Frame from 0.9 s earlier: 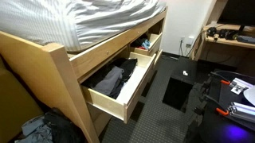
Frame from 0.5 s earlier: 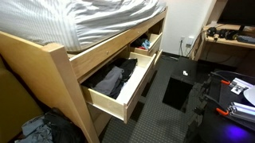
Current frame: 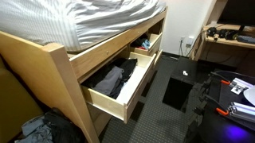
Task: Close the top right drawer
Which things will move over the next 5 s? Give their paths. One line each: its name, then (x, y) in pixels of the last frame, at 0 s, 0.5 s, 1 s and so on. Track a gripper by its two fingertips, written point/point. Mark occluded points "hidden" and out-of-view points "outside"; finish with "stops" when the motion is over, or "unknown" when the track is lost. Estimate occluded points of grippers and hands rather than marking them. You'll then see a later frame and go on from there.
gripper: outside outside outside outside outside (181, 10)/(172, 4) (180, 10)/(171, 6) (184, 27)/(175, 25) (185, 28)/(175, 27) (189, 42)/(179, 44) (189, 44)/(179, 45)

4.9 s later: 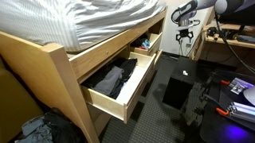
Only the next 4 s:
light wooden drawer with colorful clothes: (147, 44) (147, 44) (147, 44) (147, 44) (147, 44) (146, 44) (142, 43) (138, 43) (138, 43)
gripper: (190, 43)/(180, 44) (174, 53)/(166, 53) (169, 54)/(161, 53) (170, 53)/(162, 51) (165, 52)/(157, 49) (166, 52)/(159, 49) (153, 52)/(145, 50) (148, 52)/(140, 50) (158, 48)/(150, 48)

